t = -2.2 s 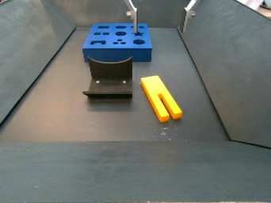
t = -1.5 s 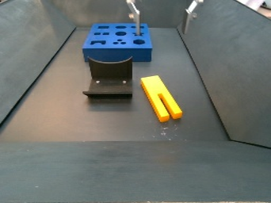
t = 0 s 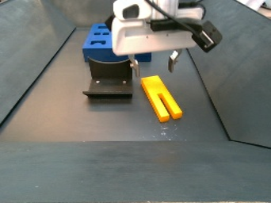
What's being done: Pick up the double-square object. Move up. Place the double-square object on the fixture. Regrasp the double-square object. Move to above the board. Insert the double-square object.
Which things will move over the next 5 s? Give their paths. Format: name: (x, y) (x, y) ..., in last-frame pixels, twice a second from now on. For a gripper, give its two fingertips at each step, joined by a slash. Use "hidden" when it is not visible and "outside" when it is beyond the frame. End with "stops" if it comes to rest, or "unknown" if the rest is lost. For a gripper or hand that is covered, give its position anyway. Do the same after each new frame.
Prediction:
yellow double-square object: (160, 97) (162, 97) (165, 97) (167, 96) (169, 94) (171, 92) (174, 81) (177, 66) (181, 49) (178, 33) (156, 26)
gripper: (139, 75)/(168, 71) (144, 87)/(171, 81) (152, 88)/(163, 86) (153, 89)/(165, 86) (155, 89)/(167, 86) (155, 83)/(167, 81) (157, 72)/(169, 69) (157, 59)/(171, 56) (160, 42)/(174, 40) (158, 24)/(174, 23) (143, 19)/(159, 20)

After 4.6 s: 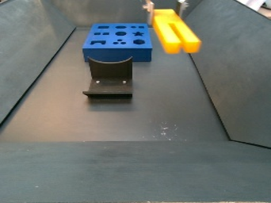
yellow double-square object: (175, 30) (151, 25) (137, 25) (127, 26) (122, 26) (118, 27) (114, 30) (112, 37) (111, 54) (112, 61) (112, 64)
gripper: (154, 22)/(170, 22) (140, 19)/(156, 19) (127, 19)/(143, 20) (119, 17)/(135, 18) (114, 15)/(129, 16) (109, 14)/(125, 14) (107, 11)/(122, 11) (105, 14)/(120, 14) (105, 33)/(119, 34) (105, 47)/(119, 47) (96, 43)/(126, 43)

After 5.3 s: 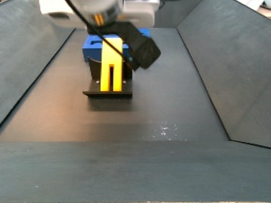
gripper: (94, 32)/(126, 33) (91, 10)/(125, 11) outside outside outside outside outside outside outside (90, 19)/(124, 17) (92, 38)/(124, 36)

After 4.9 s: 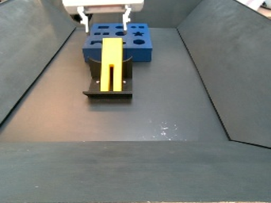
yellow double-square object: (112, 64) (112, 64) (105, 53) (95, 27) hidden hidden hidden hidden hidden (134, 0) (127, 0)
gripper: (92, 35)/(124, 33) (95, 50)/(125, 48) (98, 39)/(112, 39) (89, 13)/(104, 14) outside outside outside outside outside outside outside

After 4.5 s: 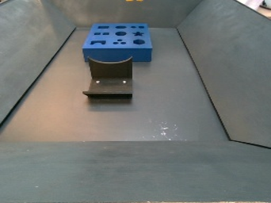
yellow double-square object: (134, 0) (127, 0) (121, 0) (114, 1) (109, 3) (104, 4) (102, 6) (102, 11) (102, 13) (100, 12) (100, 12)

